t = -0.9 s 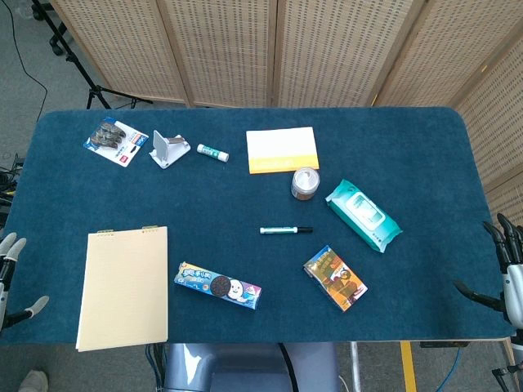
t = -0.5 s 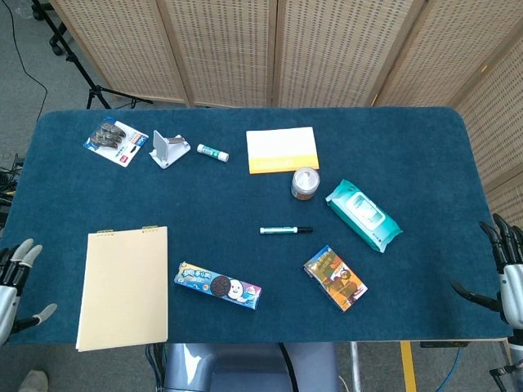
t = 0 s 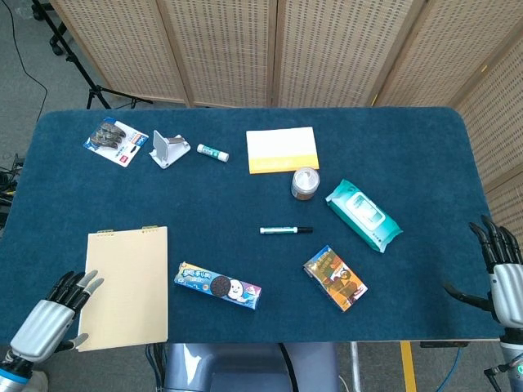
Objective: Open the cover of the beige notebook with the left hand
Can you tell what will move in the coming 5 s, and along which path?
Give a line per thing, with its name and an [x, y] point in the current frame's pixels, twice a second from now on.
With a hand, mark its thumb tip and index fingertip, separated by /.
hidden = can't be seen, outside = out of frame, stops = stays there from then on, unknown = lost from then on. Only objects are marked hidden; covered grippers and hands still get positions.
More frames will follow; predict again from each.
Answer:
left robot hand: [87, 335]/[103, 280] [90, 350]/[114, 309] [93, 352]/[116, 317] [93, 352]/[115, 321] [91, 352]/[111, 323] [91, 351]/[107, 327] [90, 346]/[104, 331] [89, 342]/[97, 337] [87, 341]/[93, 338] [81, 342]/[87, 339] [69, 299]/[74, 297]

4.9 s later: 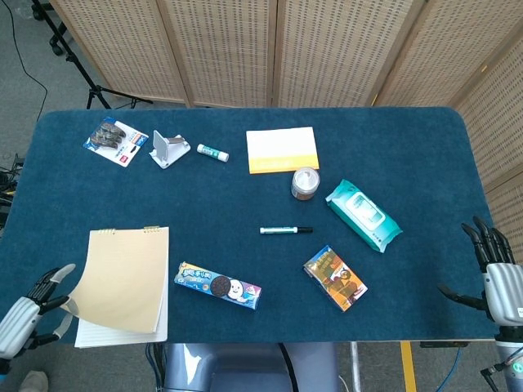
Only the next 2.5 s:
beige notebook: [122, 286] [118, 280] [118, 262] [119, 241] [124, 238] [127, 238]
left robot hand: [70, 315]/[76, 314] [63, 235]/[67, 232] [65, 182]/[68, 178] [76, 160]/[65, 130] [69, 180]/[39, 130] [60, 194]/[21, 137]

